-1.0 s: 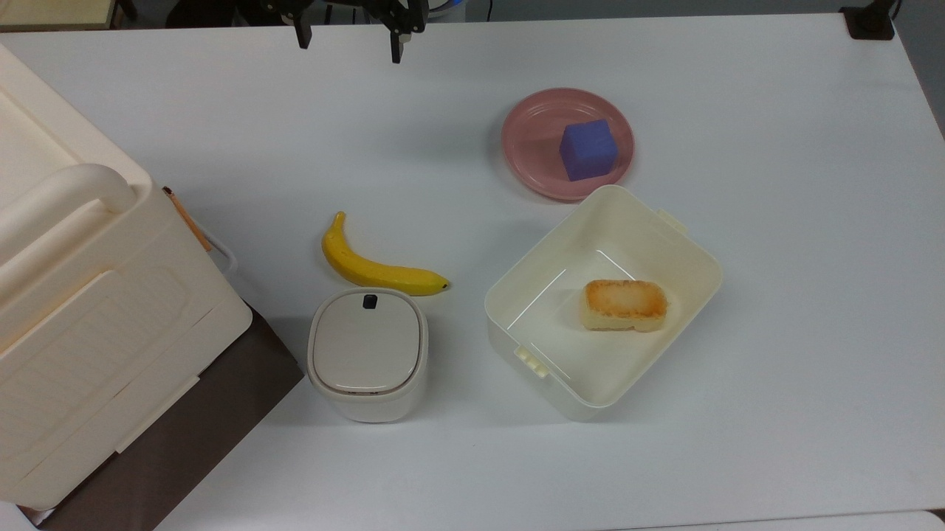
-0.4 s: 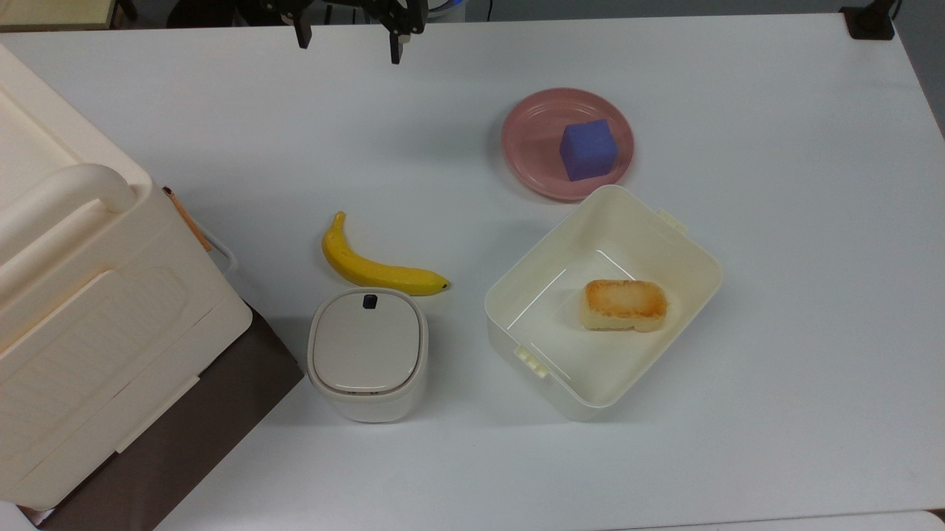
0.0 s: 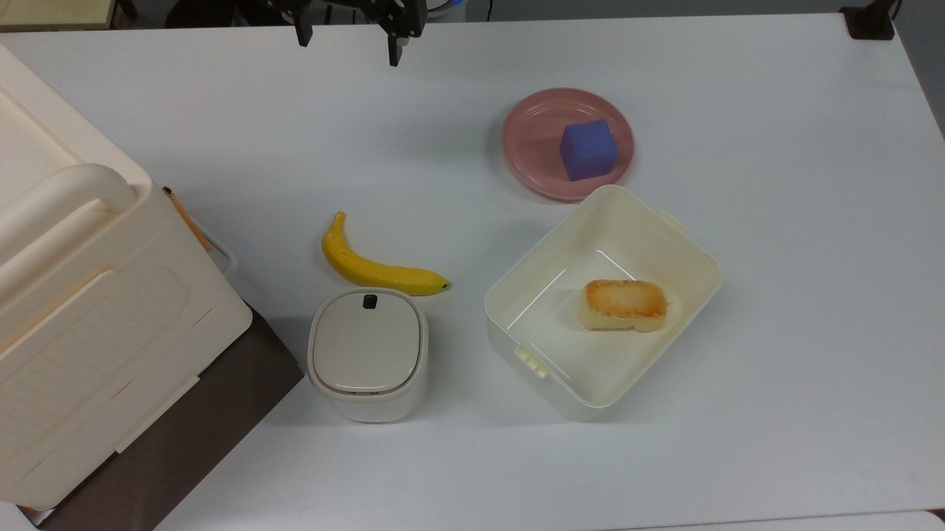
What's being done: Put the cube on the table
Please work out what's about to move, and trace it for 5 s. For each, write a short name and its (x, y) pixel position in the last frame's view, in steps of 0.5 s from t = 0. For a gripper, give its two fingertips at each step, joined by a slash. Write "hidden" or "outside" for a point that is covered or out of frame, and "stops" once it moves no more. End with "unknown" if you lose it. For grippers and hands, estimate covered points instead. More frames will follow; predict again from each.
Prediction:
black robot gripper: (304, 46)/(394, 65) (301, 43)/(391, 63) (330, 60)/(418, 77) (428, 80)/(510, 84) (491, 91)/(563, 87) (534, 108)/(596, 99) (550, 135)/(606, 122) (559, 142)/(616, 130) (555, 145)/(613, 137) stops

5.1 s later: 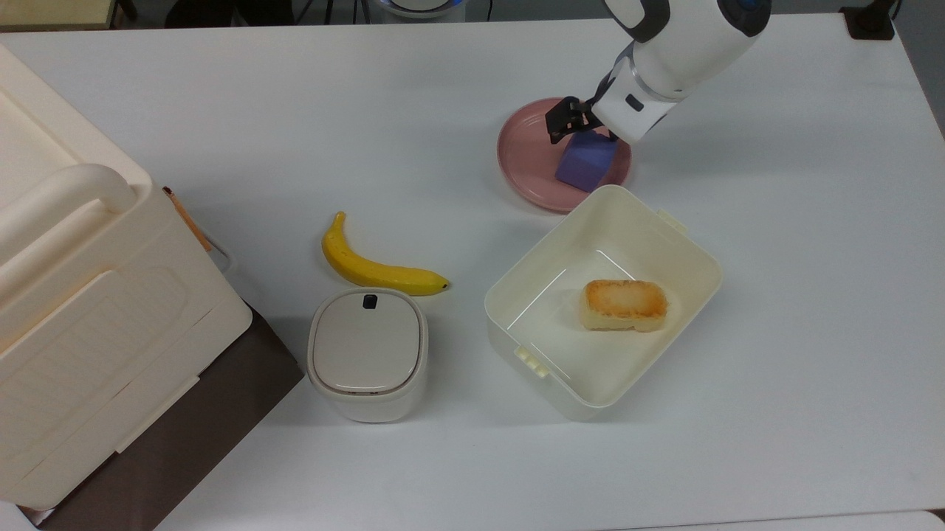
purple cube: (586, 161) (579, 161) (578, 161) (572, 158) (547, 162) (468, 177) (413, 206) (391, 215) stops
black robot gripper: (554, 143)/(613, 142) (568, 140)/(631, 154) (552, 145)/(612, 164) (550, 152)/(597, 167) (526, 152)/(572, 168) (448, 163)/(493, 184) (398, 159)/(453, 198) (384, 148)/(443, 189) (345, 109)/(413, 153) outside outside

